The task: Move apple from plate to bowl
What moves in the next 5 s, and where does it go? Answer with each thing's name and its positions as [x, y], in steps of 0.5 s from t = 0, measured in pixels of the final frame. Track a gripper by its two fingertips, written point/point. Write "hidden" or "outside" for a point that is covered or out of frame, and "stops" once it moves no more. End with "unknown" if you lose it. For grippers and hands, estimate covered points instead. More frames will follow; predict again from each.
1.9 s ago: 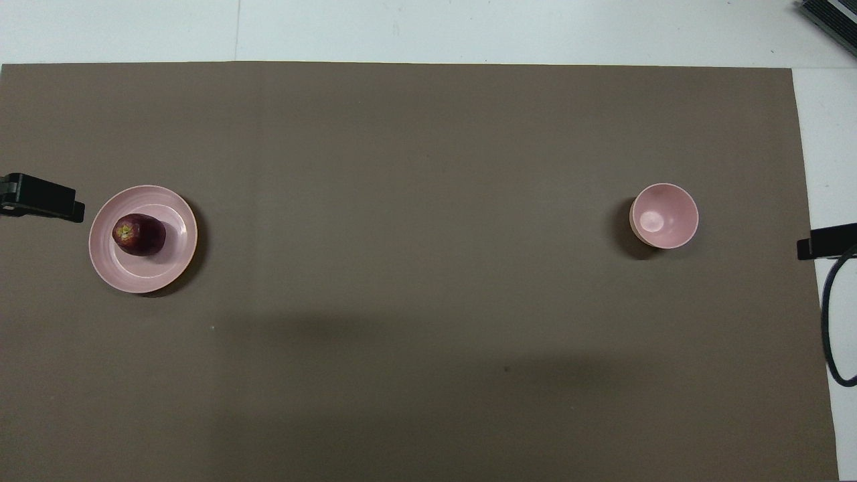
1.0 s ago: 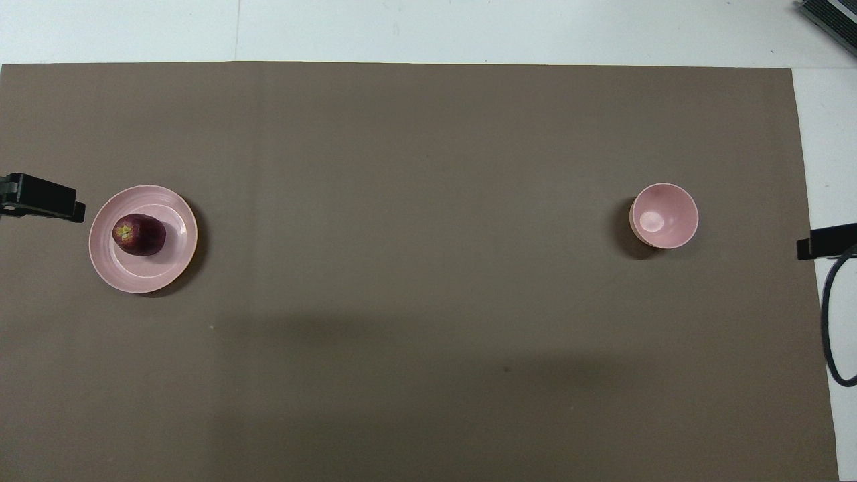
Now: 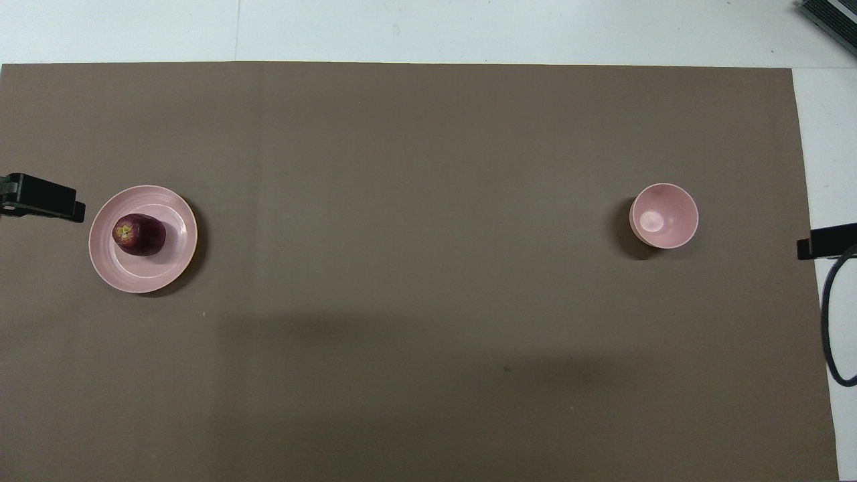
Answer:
robot's left gripper: [75, 212]/outside [75, 212]/outside [75, 212]/outside [75, 212]/outside [76, 212]/outside [78, 208]/outside [77, 210]/outside [117, 212]/[47, 212] [156, 215]/[96, 215] [160, 224]/[107, 224] [156, 226]/[106, 224]

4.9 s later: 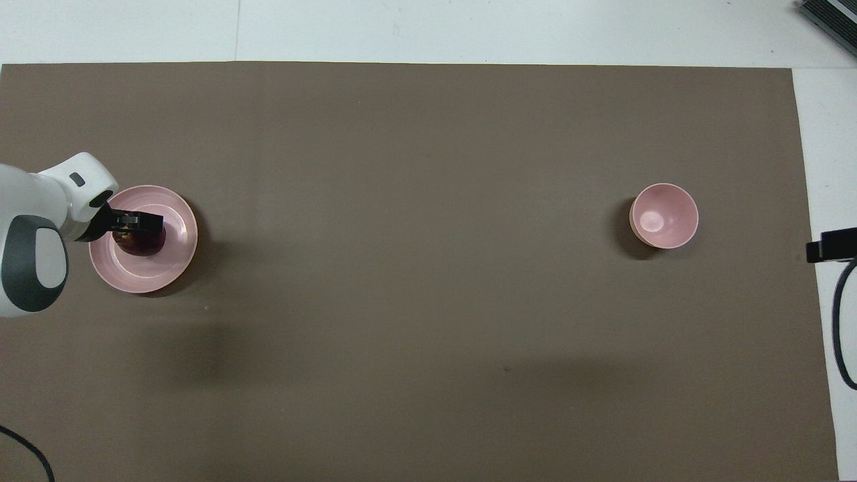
dark red apple: [139, 234] [139, 234] [139, 233] [140, 202] [218, 206] [294, 218] [367, 239] [434, 250] [480, 237] [505, 232] [499, 232]
robot's left gripper: [156, 225]/[106, 223] [162, 234]/[113, 232] [157, 235]/[119, 234] [159, 205]/[118, 201] [209, 191]/[165, 192] [322, 210]/[280, 222] [387, 220]/[359, 258] [449, 227]/[433, 277] [489, 202]/[485, 259] [516, 205]/[517, 260] [501, 203]/[502, 256]
robot's right gripper: outside/[815, 253] outside/[805, 253] outside/[793, 254] [851, 250]/[774, 249] [817, 250]/[744, 251] [733, 266]/[670, 256] [650, 278]/[600, 247] [594, 281]/[561, 229] [575, 280]/[555, 217] [592, 275]/[566, 217] [622, 262]/[606, 214]

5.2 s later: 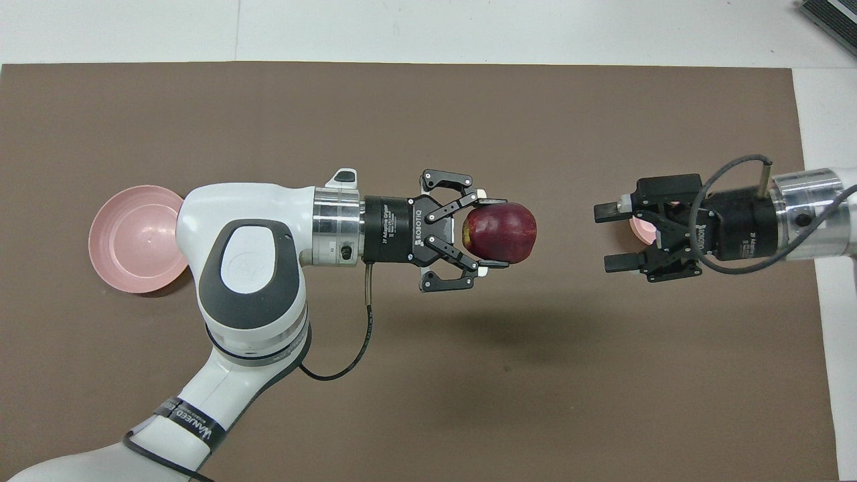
dark red apple: [499, 233] [524, 236] [553, 250] [565, 254] [566, 253] [565, 252] [582, 255] [615, 255] [654, 249] [688, 238] [689, 212]
robot's left gripper: [504, 205]/[506, 259] [526, 206]/[531, 261] [556, 219]/[565, 275] [570, 226]/[581, 282] [568, 223]/[579, 279] [566, 223]/[578, 278] [558, 211]/[572, 285] [492, 181]/[495, 250] [413, 167]/[398, 226] [359, 158]/[328, 208] [241, 161]/[189, 187]
robot's right gripper: [603, 262]/[593, 216] [567, 253]/[566, 221] [561, 250]/[562, 217] [559, 255]/[559, 224] [565, 270]/[566, 241] [562, 269]/[562, 244] [574, 273]/[568, 251] [622, 268]/[604, 251] [668, 262]/[638, 248] [713, 243]/[673, 240] [712, 212]/[670, 214]

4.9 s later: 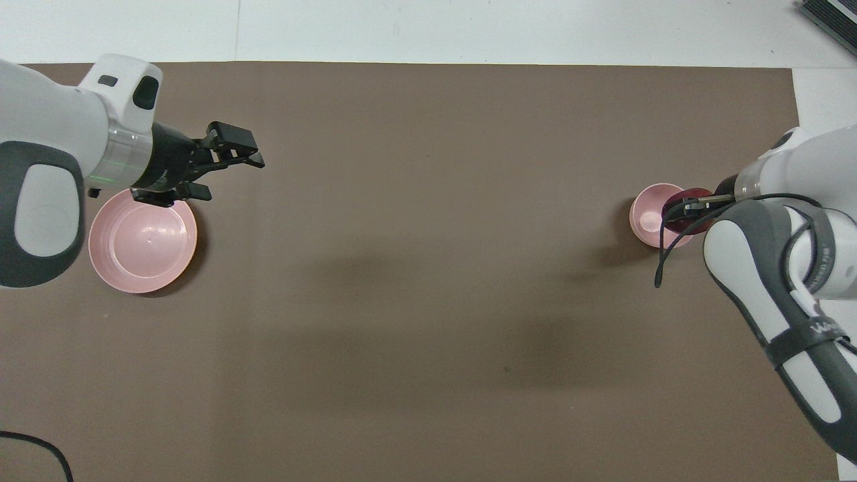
dark red apple: [690, 212] [682, 214] [673, 221] [669, 225] [666, 224] [661, 222] stops
robot's left gripper: [257, 160]/[209, 191] [157, 166]/[93, 178] [96, 225]/[21, 237] [77, 252]/[0, 254] [64, 271]/outside [75, 271]/outside [62, 266]/outside [57, 264]/outside [50, 258]/outside stops
robot's right gripper: [713, 214]/[671, 216] [705, 215]/[665, 218] [696, 221]/[658, 224] [692, 224]/[654, 226] [689, 224]/[650, 226] [684, 220]/[646, 223] [689, 220]/[642, 222] [705, 201]/[655, 204] [746, 196]/[687, 200] [806, 223]/[737, 228] outside/[792, 246]

